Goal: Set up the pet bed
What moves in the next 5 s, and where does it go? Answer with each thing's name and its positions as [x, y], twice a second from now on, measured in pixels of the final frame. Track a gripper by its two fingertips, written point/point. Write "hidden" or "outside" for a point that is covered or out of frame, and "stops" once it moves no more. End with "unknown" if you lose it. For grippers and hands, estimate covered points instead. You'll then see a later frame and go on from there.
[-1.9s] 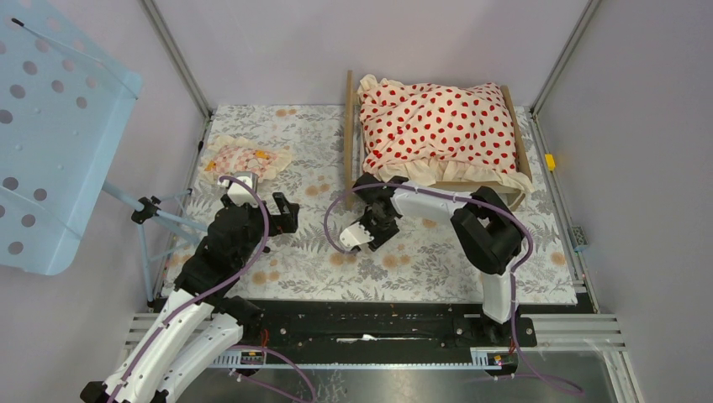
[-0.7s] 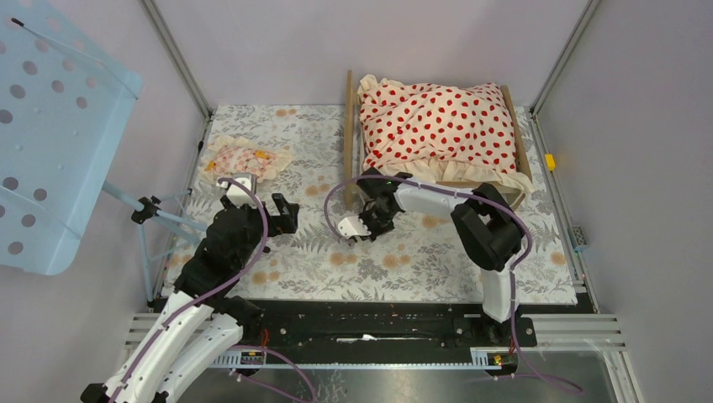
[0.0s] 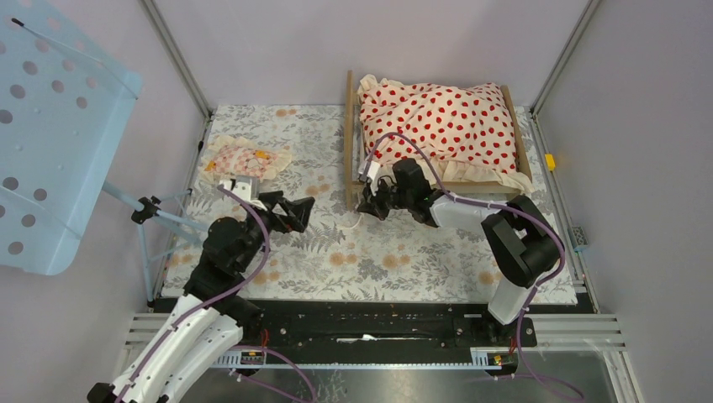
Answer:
robot's left gripper: [284, 192]/[314, 198] [320, 212]/[342, 225] [338, 222]/[360, 237] [346, 215]/[367, 228] [350, 204]/[368, 213] [354, 201]/[369, 208] [359, 202]/[364, 204] [361, 204]/[361, 204] [365, 206]/[366, 207] [361, 211]/[361, 211] [360, 213]/[361, 213]
robot's right gripper: [358, 209]/[358, 209] [361, 203]/[361, 203] [361, 200]/[361, 200] [360, 199]/[360, 199] [360, 200]/[360, 200] [361, 203]/[361, 203] [361, 203]/[361, 203] [362, 199]/[370, 201] [381, 204]/[390, 208] [372, 202]/[381, 206] [364, 196]/[373, 200]

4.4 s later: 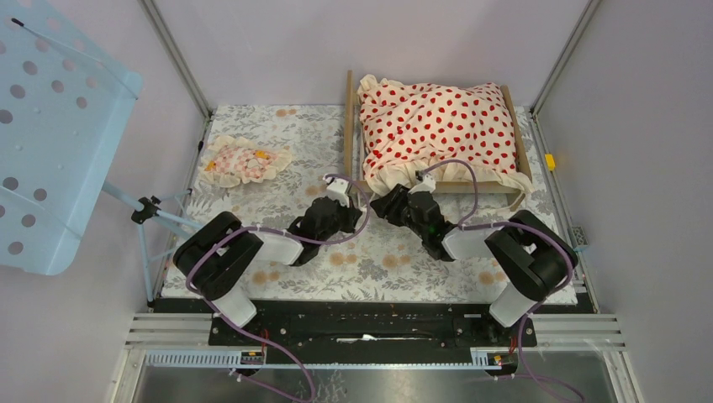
wooden pet bed frame: [433, 140] [433, 140] [433, 140] [433, 140] [435, 139] [437, 137] [438, 137] [442, 135] [447, 132] stops
robot's left gripper: [361, 211]/[361, 211] [360, 213]/[361, 213] [360, 211]/[361, 211] [364, 204]/[365, 204] [369, 200]/[370, 200] [372, 193]/[373, 193] [374, 202]/[374, 202] [376, 201]/[376, 201] [381, 205]/[382, 205] [384, 213]/[384, 213] [384, 214]/[385, 214]
robot's right gripper: [372, 202]/[381, 206] [364, 196]/[373, 200] [367, 196]/[369, 197] [375, 202]/[375, 202] [377, 202]/[377, 202] [379, 199]/[379, 199] [379, 198]/[385, 199] [380, 194]/[382, 194] [378, 195]/[381, 195] [380, 190]/[387, 191] [383, 191]/[394, 194]

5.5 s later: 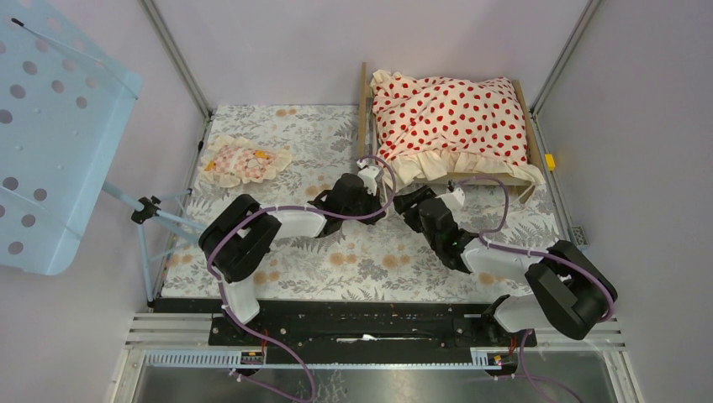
robot's left gripper: [385, 214]/[385, 214] [385, 214]/[386, 214] [386, 214]/[386, 214] [386, 214]/[386, 214] [386, 214]/[386, 214] [385, 213]/[388, 214] [381, 213]/[387, 216] [377, 211]/[383, 214] [377, 210]/[383, 212] [376, 209]/[384, 211] [375, 199]/[383, 201]
robot's right gripper: [395, 197]/[405, 207] [402, 194]/[404, 209] [396, 190]/[396, 206] [392, 191]/[392, 204] stops

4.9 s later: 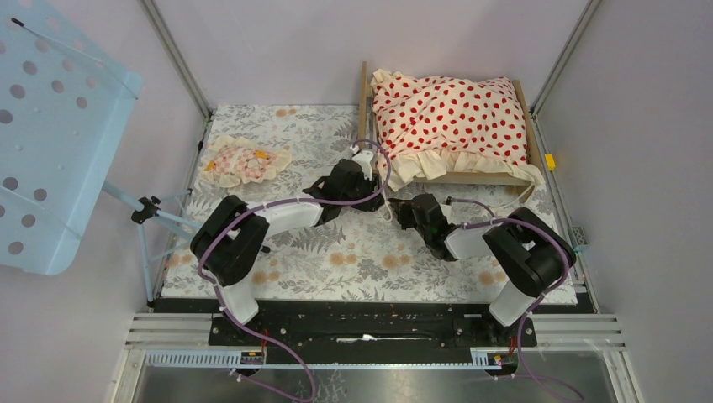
robot's left gripper: [375, 198]/[384, 201] [368, 195]/[374, 196] [364, 199]/[370, 201] [361, 200]/[368, 203] [365, 199]/[370, 201] [370, 196]/[373, 197] [375, 193]/[377, 194] [376, 206]/[378, 207] [378, 196]/[380, 196] [378, 199]/[381, 200] [378, 201]/[382, 202]

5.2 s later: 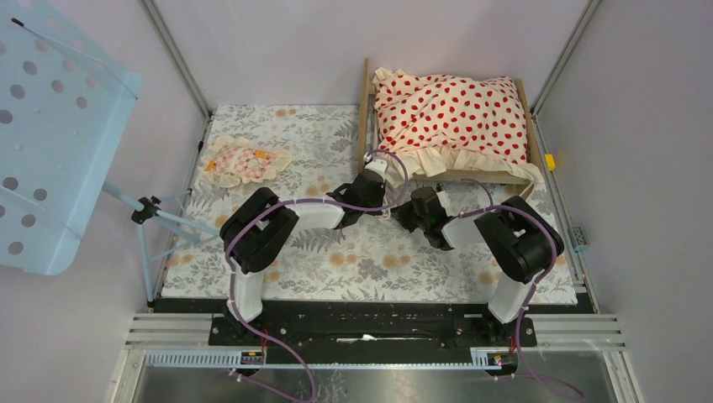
robot's left gripper: [377, 202]/[382, 203] [375, 204]/[381, 205] [378, 204]/[381, 205] [381, 204]/[381, 204] [380, 193]/[381, 193] [356, 197]/[357, 197] [335, 194]/[335, 194] [329, 191]/[330, 191] [322, 187]/[323, 187] [328, 203]/[344, 203] [329, 142]/[361, 145]
robot's right gripper: [391, 210]/[391, 210] [391, 210]/[391, 210] [391, 210]/[391, 210] [391, 210]/[391, 210] [392, 210]/[392, 210] [392, 211]/[392, 211] [405, 201]/[405, 201] [429, 179]/[429, 179] [432, 174]/[432, 174] [432, 184]/[449, 190] [488, 144]/[520, 156]

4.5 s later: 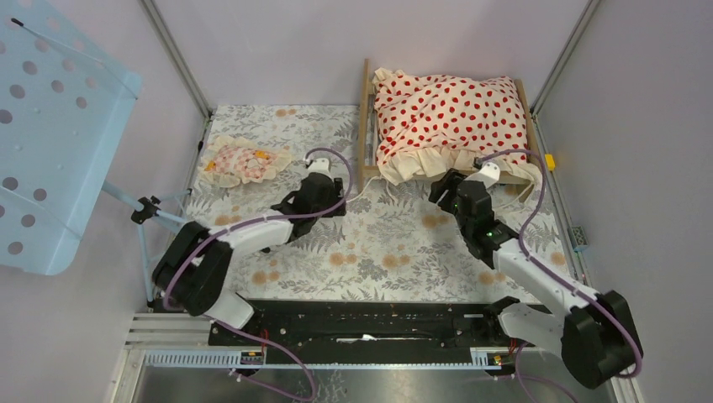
wooden pet bed frame: [449, 129] [445, 130] [442, 131] [434, 134] [409, 140] [383, 147] [372, 150] stops
red polka-dot cushion with ties: [452, 125] [449, 125] [445, 126] [439, 128] [418, 134] [398, 141] [389, 144] stops
robot's left gripper: [326, 202]/[344, 202] [331, 138]/[364, 141] [348, 128]/[378, 134] [333, 142]/[343, 143] [275, 147]/[289, 147] [287, 135]/[312, 137] [435, 193]/[457, 208] [433, 187]/[456, 200] [352, 156]/[379, 163] [337, 171]/[363, 177] [330, 180]/[357, 187]
robot's right gripper: [434, 183]/[452, 190] [491, 143]/[524, 155] [504, 149]/[535, 161] [506, 153]/[536, 164] [491, 166]/[520, 175] [469, 196]/[494, 203] [490, 208]/[513, 219] [493, 215]/[517, 227] [460, 195]/[479, 201] [394, 188]/[414, 190] [378, 180]/[398, 186]

